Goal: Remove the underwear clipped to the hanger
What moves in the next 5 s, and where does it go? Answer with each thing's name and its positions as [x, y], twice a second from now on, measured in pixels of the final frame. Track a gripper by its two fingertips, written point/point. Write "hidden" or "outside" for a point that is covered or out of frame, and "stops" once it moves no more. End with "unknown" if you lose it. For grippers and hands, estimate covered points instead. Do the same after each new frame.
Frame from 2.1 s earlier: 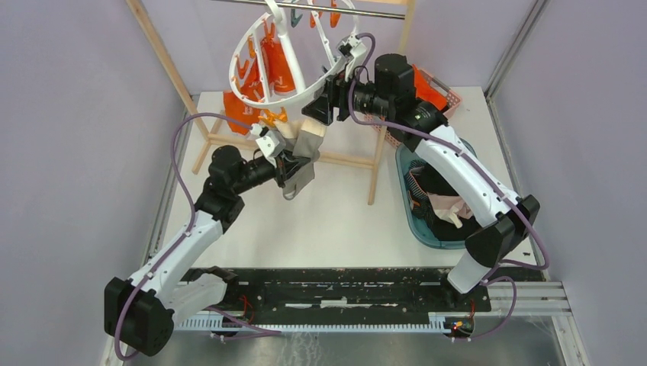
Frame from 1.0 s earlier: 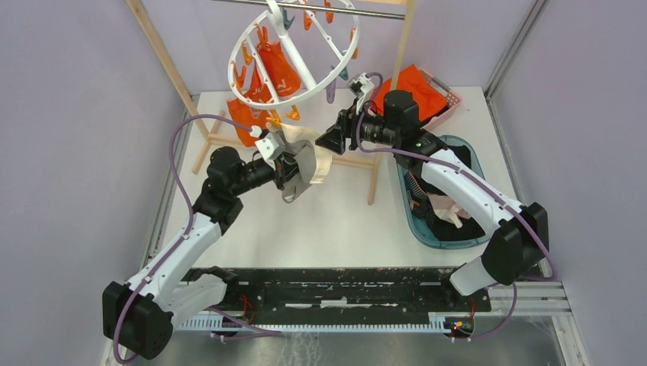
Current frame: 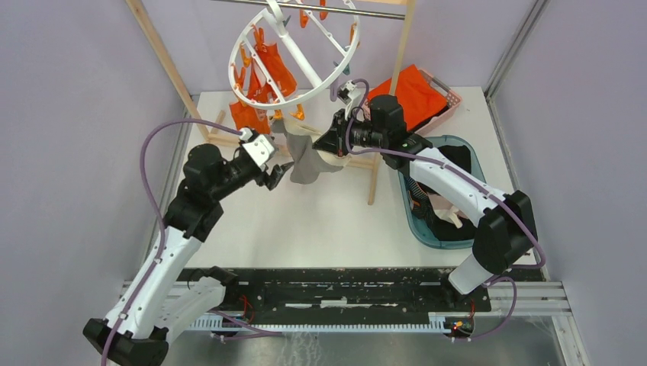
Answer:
grey underwear with cream waistband: [311, 153] [304, 172] [301, 172] [296, 173] [293, 171] [288, 170] [289, 171] [298, 169] [322, 163] [327, 167] [326, 170]
orange underwear with white waistband: [261, 89] [262, 88] [265, 87] [269, 81] [274, 84] [286, 83] [270, 87] [265, 91] [261, 95] [259, 103] [271, 100]
robot's left gripper: [275, 138]/[293, 161] [266, 118]/[286, 133] [254, 112]/[278, 126] [250, 108]/[272, 113] [243, 97]/[266, 100] [246, 99]/[254, 100] [233, 107]/[256, 110] [246, 118]/[269, 137] [260, 119]/[275, 139] [277, 115]/[287, 140] [286, 115]/[296, 141]
robot's right gripper: [314, 145]/[314, 145] [306, 153]/[306, 153] [297, 155]/[297, 155] [291, 159]/[291, 159] [283, 157]/[283, 157] [279, 161]/[279, 161] [280, 163]/[280, 163] [293, 169]/[293, 169] [320, 152]/[320, 152] [321, 156]/[321, 156] [319, 161]/[319, 161]

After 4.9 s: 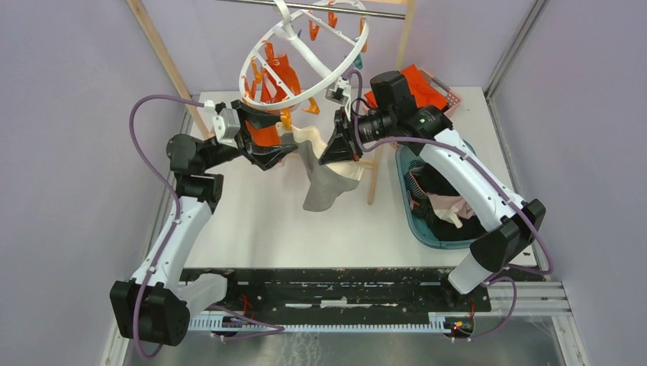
grey underwear with cream waistband: [327, 170] [325, 174] [325, 175] [325, 176] [327, 175] [328, 184] [351, 178] [427, 152] [432, 161] [430, 176] [427, 175]
robot's left gripper: [288, 116]/[297, 143] [282, 110]/[295, 134] [286, 107]/[297, 130] [286, 107]/[293, 125] [284, 104]/[289, 116] [285, 104]/[286, 109] [282, 107]/[289, 119] [273, 116]/[292, 137] [258, 141]/[281, 160] [256, 153]/[279, 172] [238, 152]/[265, 167]
robot's right gripper: [319, 160]/[319, 160] [318, 162]/[318, 162] [318, 162]/[318, 162] [320, 165]/[320, 165] [320, 166]/[320, 166] [320, 168]/[320, 168] [344, 163]/[344, 163] [428, 126]/[428, 126] [444, 127]/[444, 127] [439, 170]/[442, 167] [420, 155]/[444, 139]

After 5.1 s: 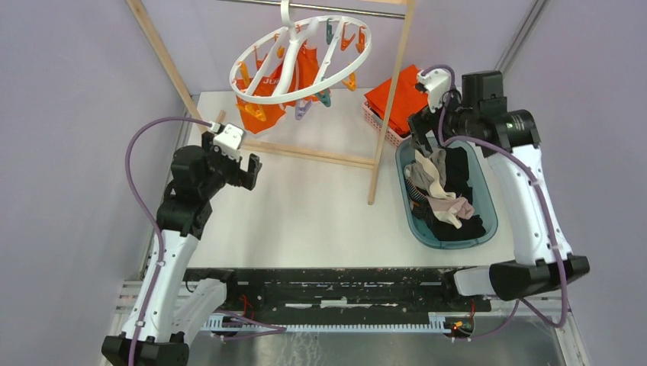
orange underwear with white waistband: [276, 89] [283, 89] [283, 87] [281, 92] [266, 121] [274, 114] [274, 111] [282, 111] [276, 119] [285, 120] [288, 135]
white round clip hanger: [300, 59] [298, 60] [297, 59] [307, 57] [307, 63] [311, 60] stops
robot's left gripper: [232, 149]/[260, 163] [234, 119]/[262, 139] [263, 116]/[281, 138] [267, 132]/[282, 160] [240, 124]/[262, 151] [252, 101]/[274, 127] [279, 97]/[295, 123] [296, 104]/[309, 127] [306, 109]/[317, 134] [305, 108]/[316, 134] [276, 111]/[296, 142]
robot's right gripper: [411, 144]/[434, 124] [333, 133]/[350, 106] [322, 97]/[345, 80] [368, 71]/[394, 61] [374, 94]/[398, 81] [350, 145]/[364, 124] [349, 143]/[365, 121] [332, 134]/[347, 111] [335, 120]/[348, 106] [340, 107]/[356, 94] [369, 89]/[388, 79]

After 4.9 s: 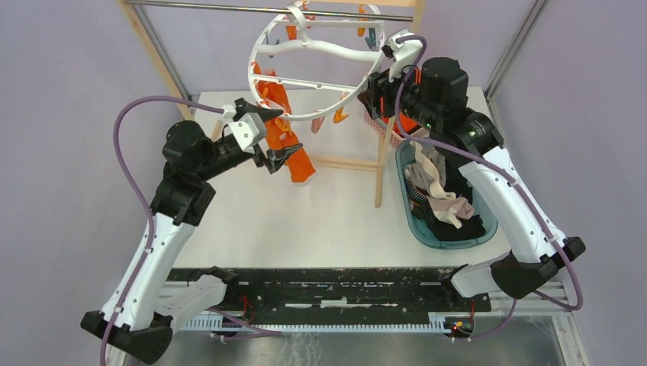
orange underwear with white waistband: [286, 131] [294, 148] [302, 147] [302, 145] [302, 147] [302, 152] [308, 157] stops
white round clip hanger: [316, 60] [302, 58] [307, 57] [309, 55] [309, 54] [305, 56] [309, 60] [311, 58] [310, 58] [304, 59] [304, 58]
robot's left gripper: [284, 111]/[302, 142] [270, 120]/[292, 147] [297, 128]/[310, 153] [309, 121]/[323, 145] [317, 124]/[328, 149] [303, 126]/[319, 151] [298, 141]/[309, 171] [318, 142]/[323, 174] [326, 159]/[326, 159] stops
robot's right gripper: [360, 93]/[379, 82] [378, 84]/[399, 76] [365, 130]/[380, 114] [335, 162]/[343, 145] [323, 155]/[332, 140] [325, 149]/[325, 149] [328, 157]/[328, 157] [324, 161]/[324, 161] [326, 155]/[326, 154] [329, 148]/[342, 129] [323, 130]/[335, 115]

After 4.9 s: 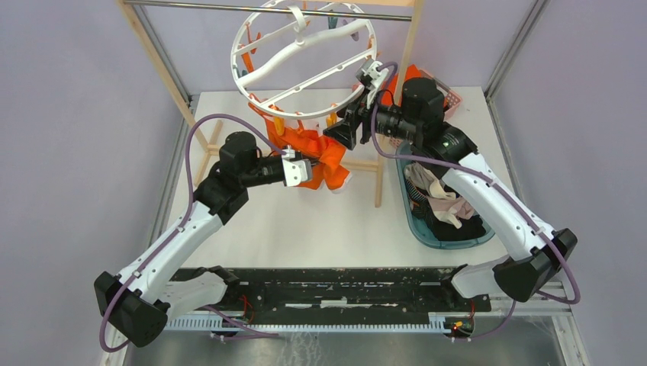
orange underwear with white waistband: [309, 155] [308, 156] [311, 158] [310, 159] [309, 161] [306, 161] [311, 162] [316, 159] [311, 157] [297, 168] [283, 173]
robot's left gripper: [324, 160]/[324, 160] [325, 161]/[325, 161] [324, 165]/[324, 165] [323, 162]/[323, 162] [323, 161]/[323, 161] [324, 160]/[324, 160] [318, 164]/[320, 175] [280, 126]/[301, 151] [241, 105]/[273, 119] [231, 107]/[265, 117] [234, 110]/[265, 118]
robot's right gripper: [325, 130]/[337, 113] [322, 126]/[329, 118] [325, 118]/[330, 114] [341, 139]/[359, 126] [337, 150]/[349, 144] [333, 152]/[334, 151] [340, 149]/[340, 149] [344, 146]/[344, 146] [341, 143]/[341, 143] [308, 155]/[308, 155] [293, 169]/[293, 169]

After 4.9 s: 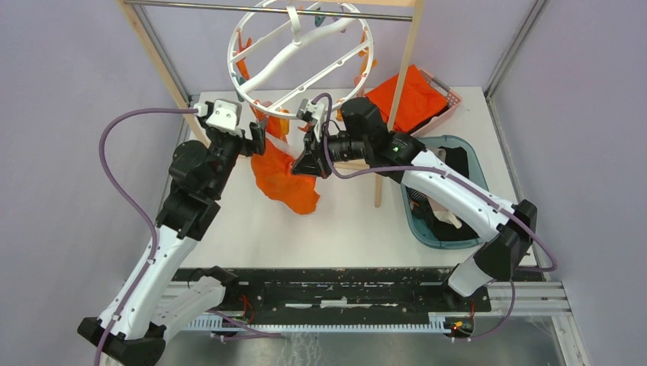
orange underwear with white waistband: [283, 173] [285, 170] [289, 166] [289, 165] [285, 167] [296, 187] [315, 214] [351, 196] [372, 174] [417, 148] [437, 175]
white round clip hanger: [301, 57] [302, 57] [303, 57] [306, 57] [312, 58] [316, 59] [313, 61] stops
robot's left gripper: [234, 109]/[265, 117] [234, 106]/[264, 113] [233, 103]/[260, 109] [243, 99]/[266, 105] [251, 96]/[267, 101] [256, 95]/[264, 97] [252, 100]/[274, 108] [255, 145]/[276, 169] [279, 159]/[294, 185] [269, 150]/[288, 173] [264, 148]/[285, 171]
robot's right gripper: [292, 169]/[292, 169] [289, 163]/[289, 163] [294, 172]/[294, 172] [297, 171]/[297, 171] [297, 172]/[297, 172] [298, 174]/[298, 174] [307, 175]/[307, 175] [355, 157]/[355, 157] [379, 141]/[379, 141] [474, 97]/[474, 97] [470, 133]/[470, 133]

